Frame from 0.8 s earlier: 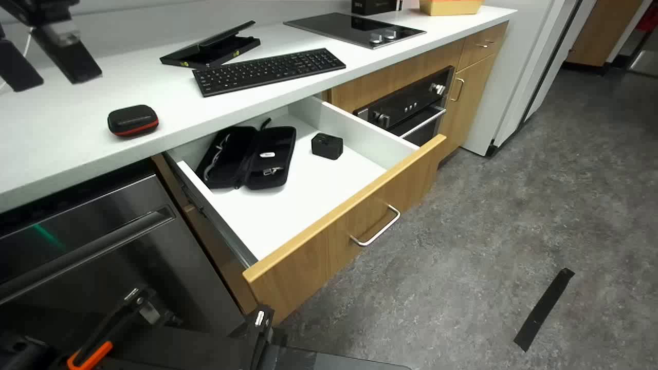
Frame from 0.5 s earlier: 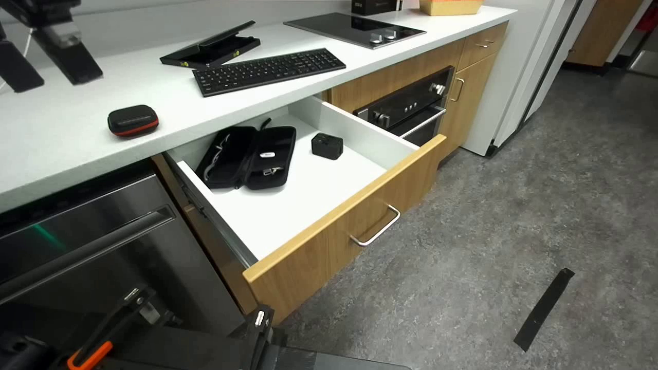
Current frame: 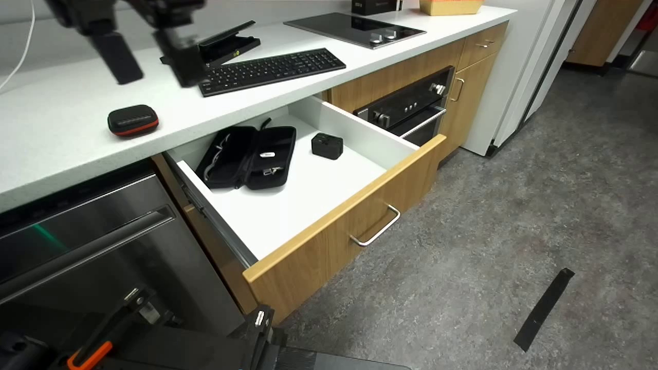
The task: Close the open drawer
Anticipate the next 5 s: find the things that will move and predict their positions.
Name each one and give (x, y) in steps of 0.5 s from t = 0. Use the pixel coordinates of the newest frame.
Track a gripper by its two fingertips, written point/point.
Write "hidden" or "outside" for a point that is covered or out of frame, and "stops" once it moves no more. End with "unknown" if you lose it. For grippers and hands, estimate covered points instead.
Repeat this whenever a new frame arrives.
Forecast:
wooden drawer with white interior: (306, 199) (306, 199) (306, 199) (306, 199) (306, 199) (305, 198) (297, 193) (274, 175) (261, 166) (256, 162) (250, 157)
open black zippered case: (247, 156) (247, 156) (247, 156) (247, 156) (247, 156) (246, 155) (240, 152) (223, 136) (213, 128) (209, 125) (205, 121)
small black box: (327, 146) (327, 146) (327, 146) (327, 146) (327, 146) (326, 145) (320, 141) (298, 128) (286, 121) (281, 118) (276, 114)
black robot gripper: (131, 80)/(193, 83) (333, 164)/(406, 206) (372, 199)/(443, 252) (405, 214)/(469, 270) (435, 205)/(482, 254) (427, 214)/(457, 256) (400, 207)/(425, 241) (357, 179)/(380, 209) (335, 165)/(357, 192) (327, 161)/(350, 189) (319, 157)/(340, 184)

